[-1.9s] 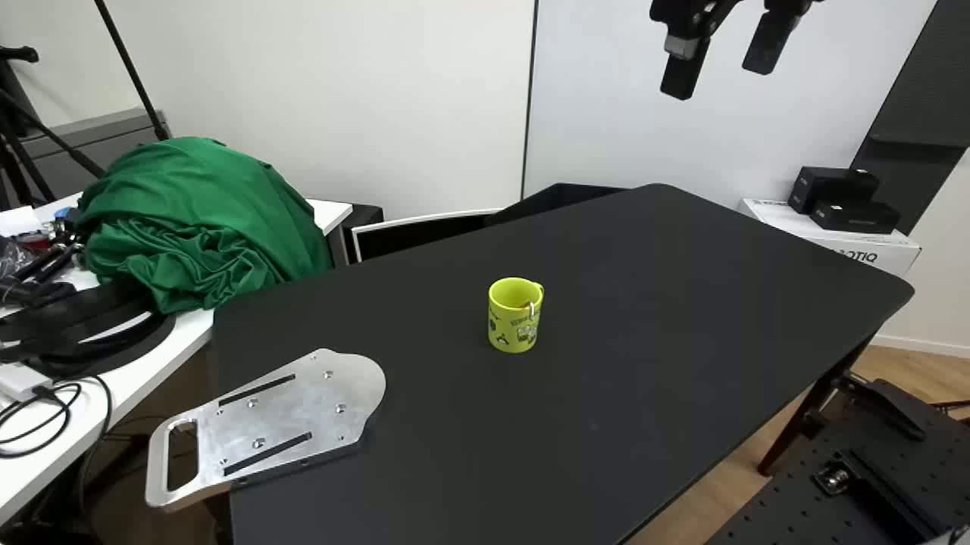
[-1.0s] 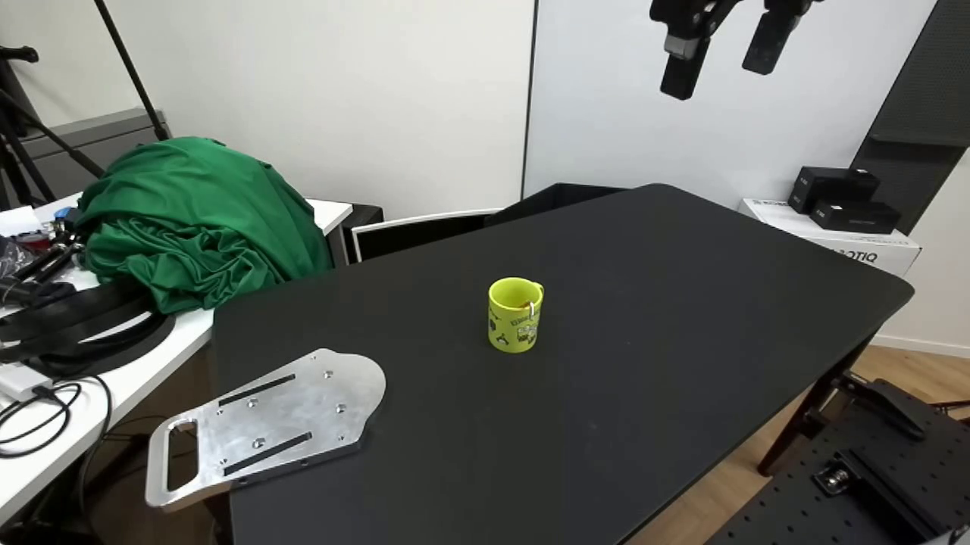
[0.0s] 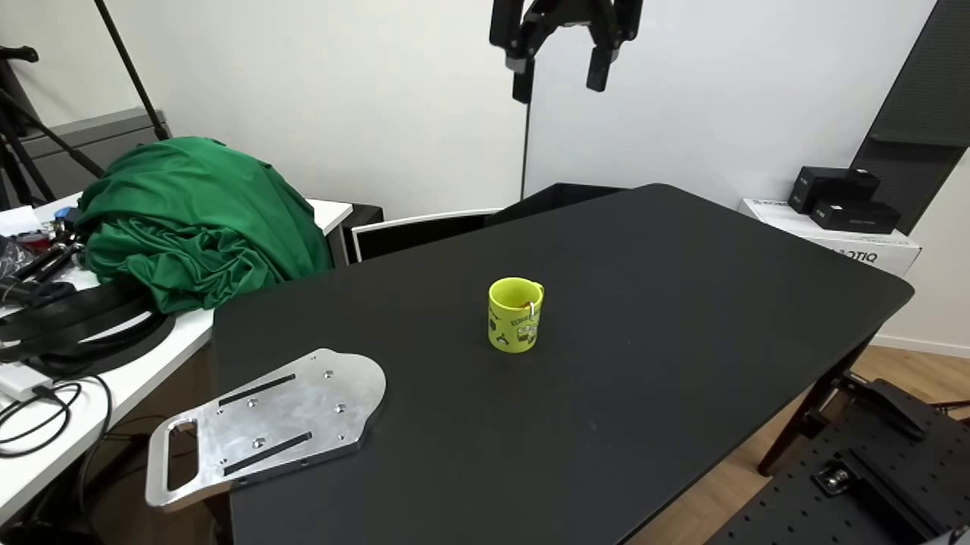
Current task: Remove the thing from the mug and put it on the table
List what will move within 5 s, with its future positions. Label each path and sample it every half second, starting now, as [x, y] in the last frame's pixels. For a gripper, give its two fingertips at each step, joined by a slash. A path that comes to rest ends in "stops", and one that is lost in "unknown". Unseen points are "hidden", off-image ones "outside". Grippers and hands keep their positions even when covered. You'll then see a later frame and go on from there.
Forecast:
gripper: [589, 87]/[522, 97] [525, 153]/[457, 150] [518, 204]/[456, 199] [535, 224]/[475, 221] [537, 226]/[477, 223] [532, 234]/[474, 232] [530, 252]/[474, 245] [538, 276]/[482, 267] [552, 288]/[496, 279] [552, 300]/[496, 291] [546, 309]/[501, 301]

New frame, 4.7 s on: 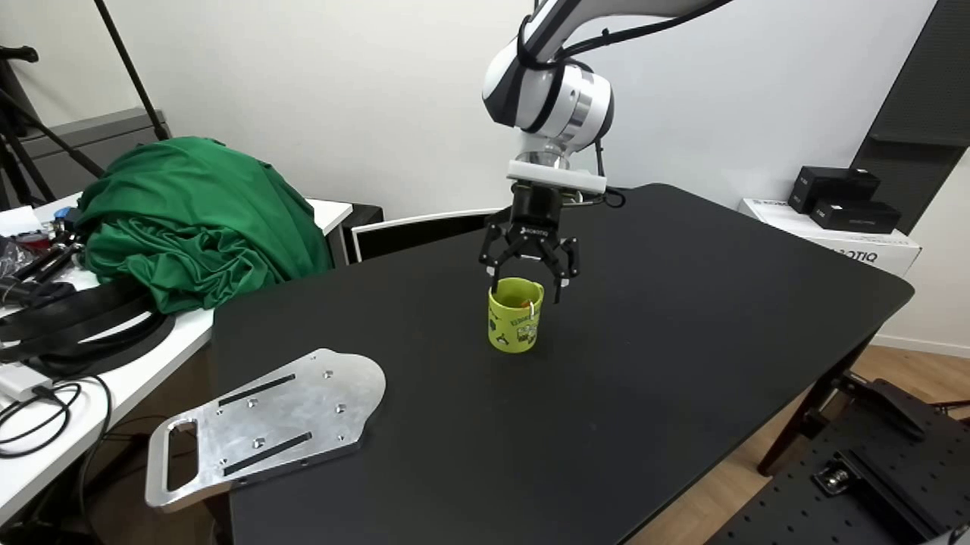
orange-handled hex key: [527, 309] [516, 299] [505, 289] [498, 277] [507, 252] [527, 232] [577, 236] [589, 233] [595, 251] [596, 269] [594, 280]
lime green printed mug: [514, 315] [509, 313] [505, 311] [501, 309] stops
gripper: [552, 303]/[496, 295] [539, 311]/[507, 306] [523, 311]/[517, 310] [494, 268]/[488, 266] [477, 221]/[470, 219] [538, 235]/[531, 234] [587, 244]/[582, 243] [599, 246]/[594, 246] [606, 269]/[602, 268] [607, 287]/[603, 286] [601, 291]/[596, 290]

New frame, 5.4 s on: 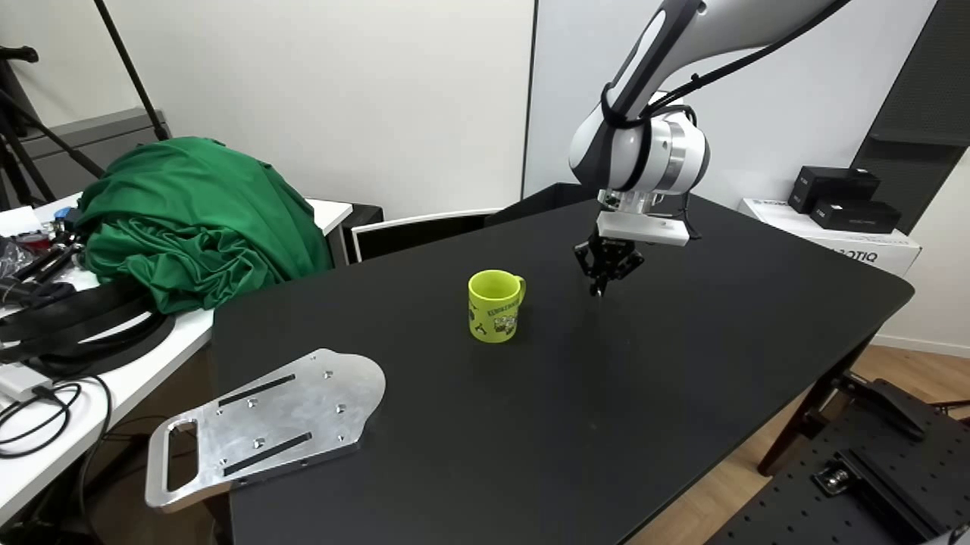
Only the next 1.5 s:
gripper: [599, 293]/[594, 293] [598, 298]/[594, 297] [600, 297]/[581, 295] [600, 265]/[559, 259]

